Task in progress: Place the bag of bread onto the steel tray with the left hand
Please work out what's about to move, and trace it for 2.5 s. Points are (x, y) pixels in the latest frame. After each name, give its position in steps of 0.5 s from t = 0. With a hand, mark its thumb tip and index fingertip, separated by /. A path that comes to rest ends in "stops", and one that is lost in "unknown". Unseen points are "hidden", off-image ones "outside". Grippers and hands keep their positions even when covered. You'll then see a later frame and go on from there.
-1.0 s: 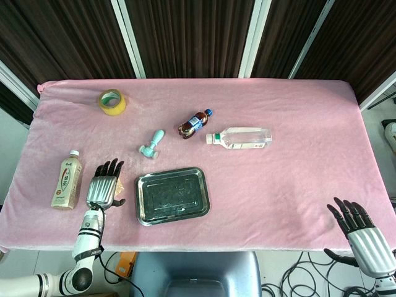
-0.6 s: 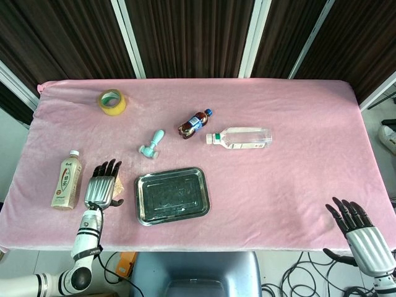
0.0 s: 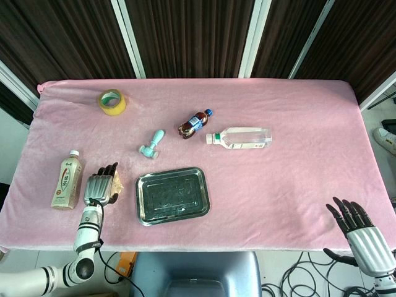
bag of bread: (109, 186) (117, 185) (146, 194) (160, 205) (149, 208) (149, 208)
left robot hand: (117, 194)/(117, 163) (123, 191)/(124, 172) (151, 201)/(154, 177) (154, 205)/(156, 172) (127, 207)/(129, 173) (104, 205)/(104, 171)

